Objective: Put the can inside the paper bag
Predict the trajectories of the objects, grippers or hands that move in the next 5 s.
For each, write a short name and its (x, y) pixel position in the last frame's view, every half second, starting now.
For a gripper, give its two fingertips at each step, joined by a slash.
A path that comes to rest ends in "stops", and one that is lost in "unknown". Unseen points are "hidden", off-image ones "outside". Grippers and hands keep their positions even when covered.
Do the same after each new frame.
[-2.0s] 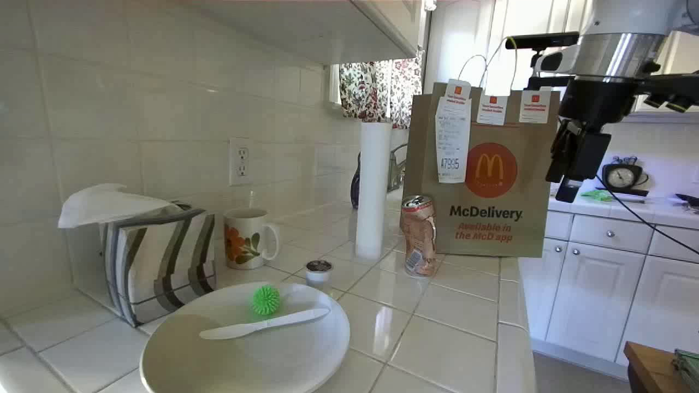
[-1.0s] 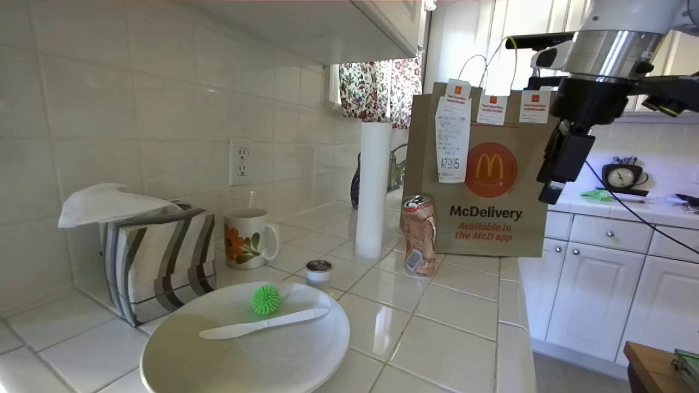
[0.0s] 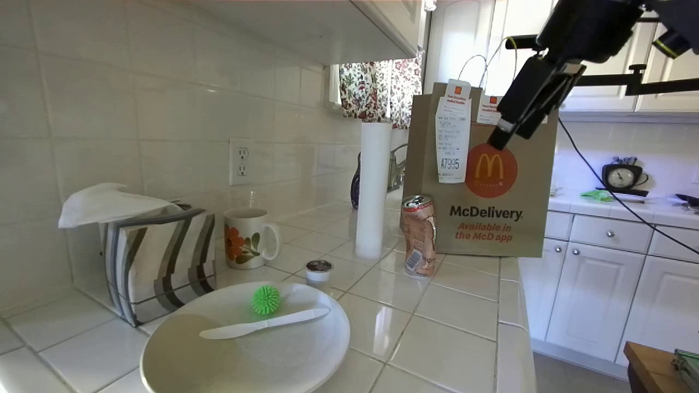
gripper: (520, 135)/(494, 145) (523, 125)/(495, 131) (519, 125)/(490, 131) (507, 141)/(467, 147) (498, 153)/(449, 156) (496, 153)/(447, 156) (489, 160)/(441, 165) (482, 190)/(437, 198) (475, 203)/(432, 213) (469, 215)/(428, 225) (455, 220)/(425, 227)

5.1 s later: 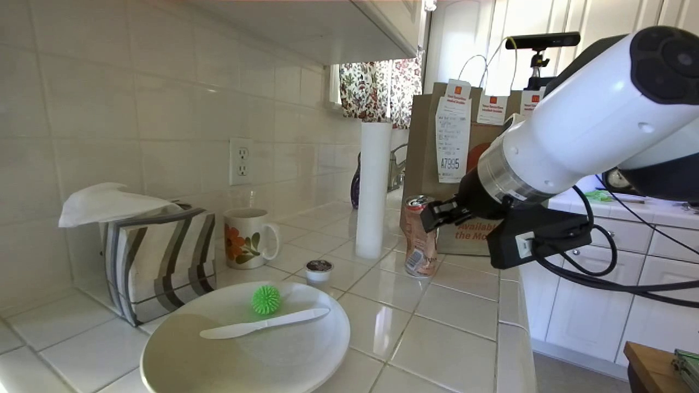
crushed pink can: (419, 236) (421, 236) (423, 235) (430, 207) (448, 122) hidden hidden (514, 12) (496, 32) (473, 57) hidden
gripper: (453, 221)/(425, 227) (446, 224)/(421, 229) (433, 226)/(427, 227) (427, 212)/(426, 212) (455, 107)/(453, 106) outside outside outside (502, 17)/(501, 16) (478, 39)/(477, 39) (480, 60)/(479, 60)

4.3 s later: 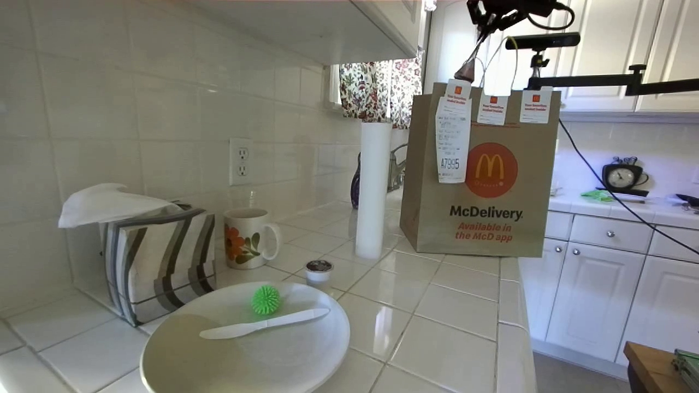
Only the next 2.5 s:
gripper: (482, 37)/(480, 37) (480, 53)/(478, 53) (481, 72)/(479, 72) (494, 55)/(471, 51) outside outside

